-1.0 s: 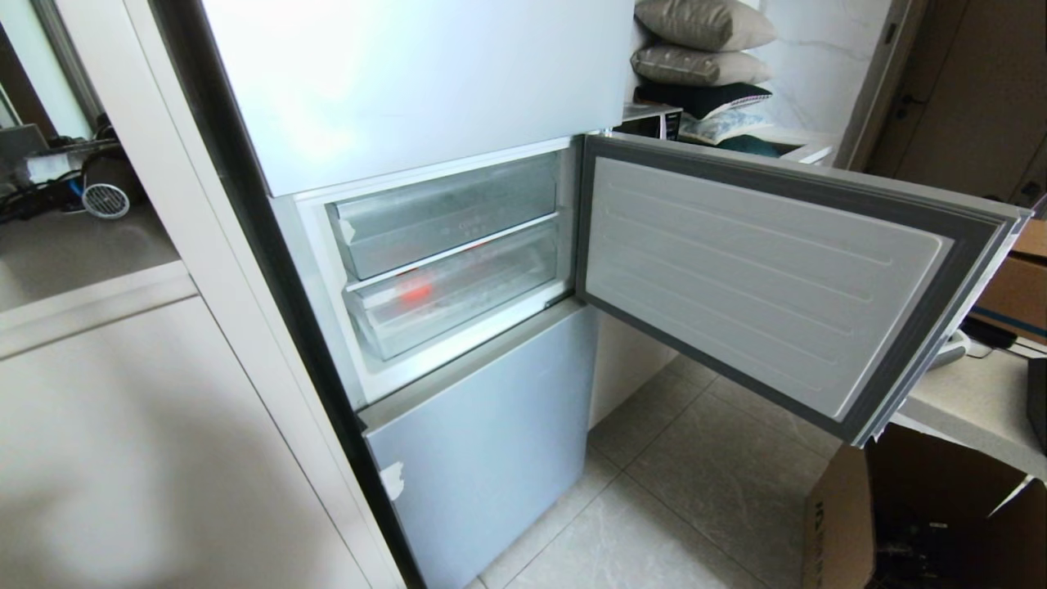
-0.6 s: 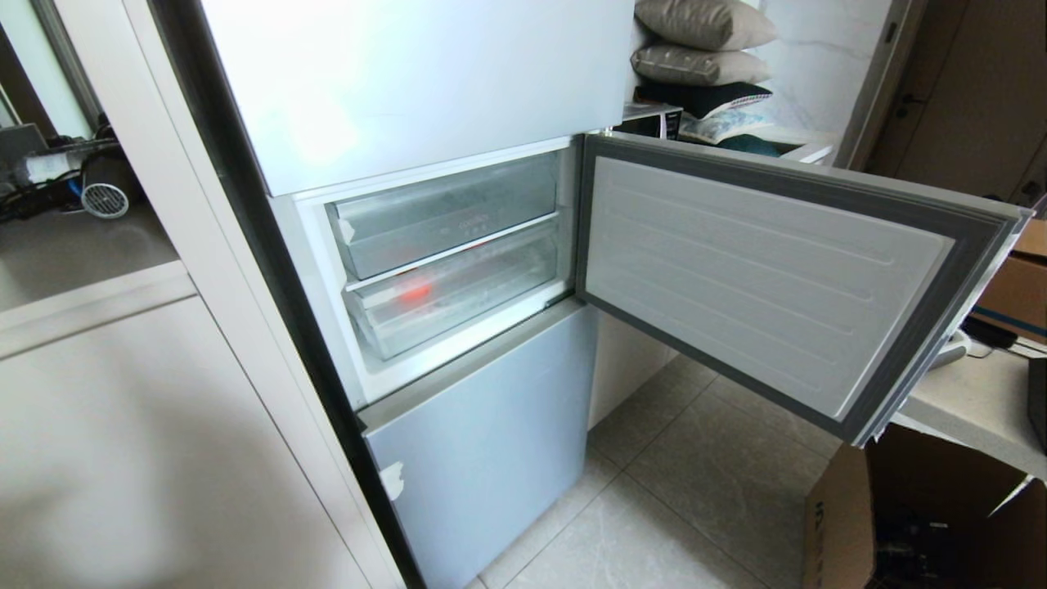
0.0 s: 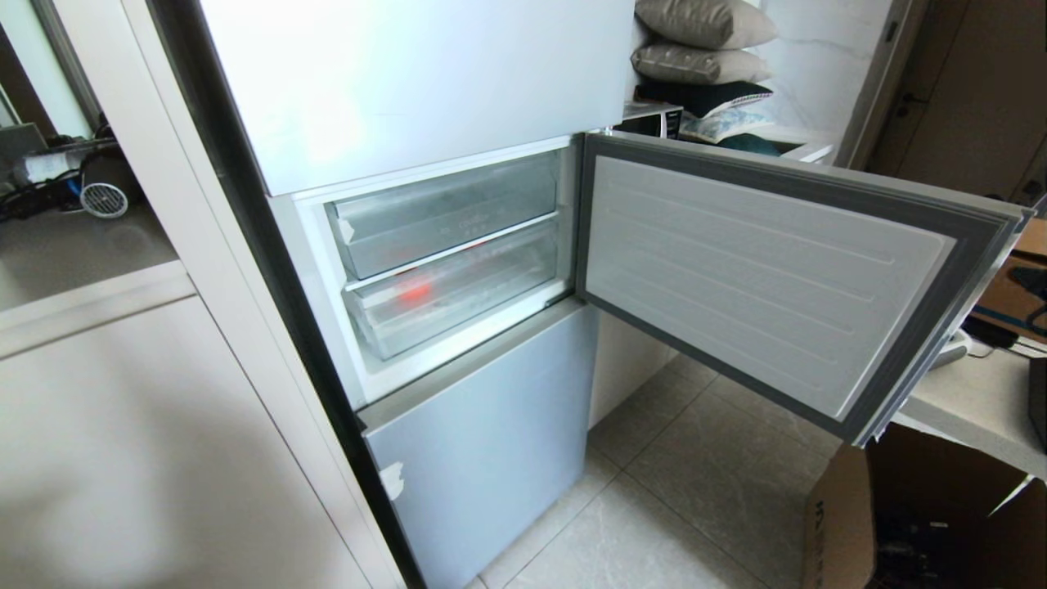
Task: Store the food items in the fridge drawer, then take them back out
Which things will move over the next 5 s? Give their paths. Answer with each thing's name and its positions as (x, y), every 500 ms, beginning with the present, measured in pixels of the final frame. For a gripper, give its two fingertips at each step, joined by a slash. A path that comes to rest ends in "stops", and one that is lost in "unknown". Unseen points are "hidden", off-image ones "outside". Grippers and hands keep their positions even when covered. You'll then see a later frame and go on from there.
silver fridge door: (782, 273) (778, 277) (768, 287) (718, 310) (630, 323) (556, 319) (511, 304) (474, 286) (455, 272) stops
black robot gripper: (991, 265)/(995, 260) (967, 289)/(970, 284) (930, 314)/(933, 309) (858, 338)/(862, 333) (773, 336)/(775, 331) (661, 323)/(664, 319) (542, 311)/(545, 308) (475, 303)/(479, 299) (456, 302)/(461, 297) (492, 290)/(496, 285) (727, 385)/(733, 378)

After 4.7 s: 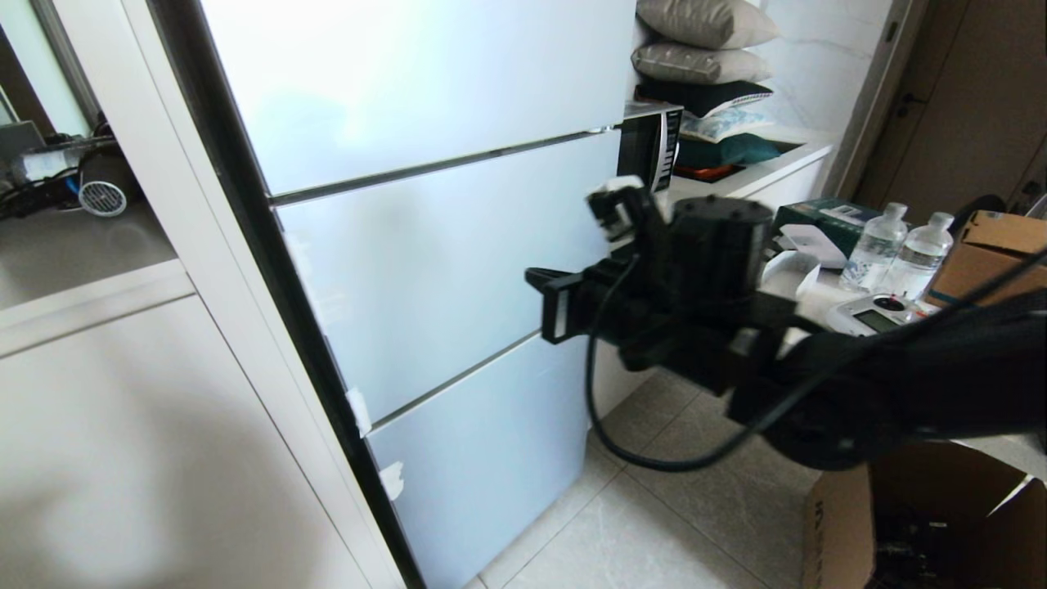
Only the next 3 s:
black robot gripper: (525, 276)/(530, 270) (904, 481)/(911, 473) outside outside outside outside outside

